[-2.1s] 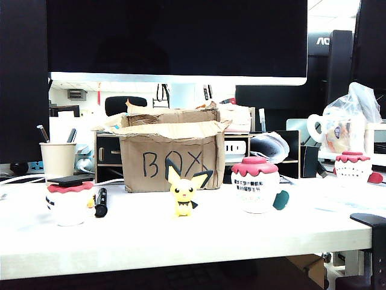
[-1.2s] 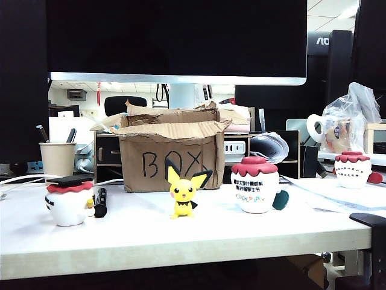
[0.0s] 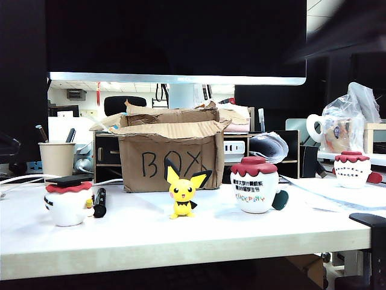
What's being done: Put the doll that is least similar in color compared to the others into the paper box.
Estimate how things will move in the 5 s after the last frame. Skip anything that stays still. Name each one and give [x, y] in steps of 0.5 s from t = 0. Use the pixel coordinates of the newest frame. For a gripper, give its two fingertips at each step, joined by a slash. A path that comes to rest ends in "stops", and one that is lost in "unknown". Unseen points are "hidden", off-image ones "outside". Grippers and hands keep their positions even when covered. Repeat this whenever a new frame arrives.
yellow Pichu doll: [186, 190] [186, 190] [186, 190] [186, 190] [186, 190] [186, 190] [186, 190] [187, 190] [184, 178] [159, 89] [170, 72]
robot's right gripper: [297, 55]/[297, 55] [188, 114]/[190, 114] [163, 131]/[177, 127] [156, 169]/[185, 155] [157, 202]/[186, 183] [171, 200]/[196, 182] [170, 195]/[190, 181] [175, 193]/[185, 186] [177, 189]/[184, 184] [148, 79]/[157, 79] [164, 67]/[172, 65]

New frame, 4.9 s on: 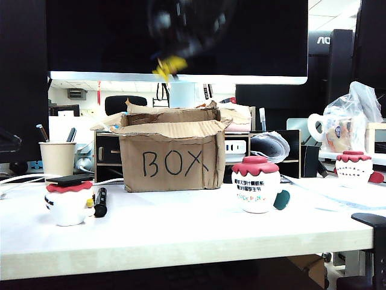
yellow Pichu doll: [169, 66] [174, 113] hidden hidden hidden hidden hidden hidden hidden hidden hidden
robot's left gripper: [24, 147]/[24, 147] [24, 147]/[24, 147] [24, 147]/[24, 147] [24, 147]/[24, 147] [24, 147]/[24, 147] [24, 143]/[24, 143] outside outside outside outside outside
robot's right gripper: [162, 60]/[170, 58] [166, 96]/[177, 92] [164, 95]/[179, 91] [195, 68]/[196, 68] [239, 68]/[240, 68] [296, 34]/[296, 34] [336, 18]/[336, 19] outside outside outside outside/[383, 0]

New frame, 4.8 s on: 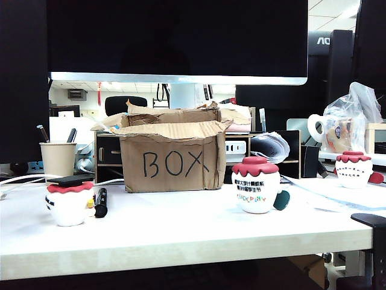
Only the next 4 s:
robot's right gripper: outside [377, 11]/[377, 12] [377, 11]/[377, 11] outside outside outside outside outside outside

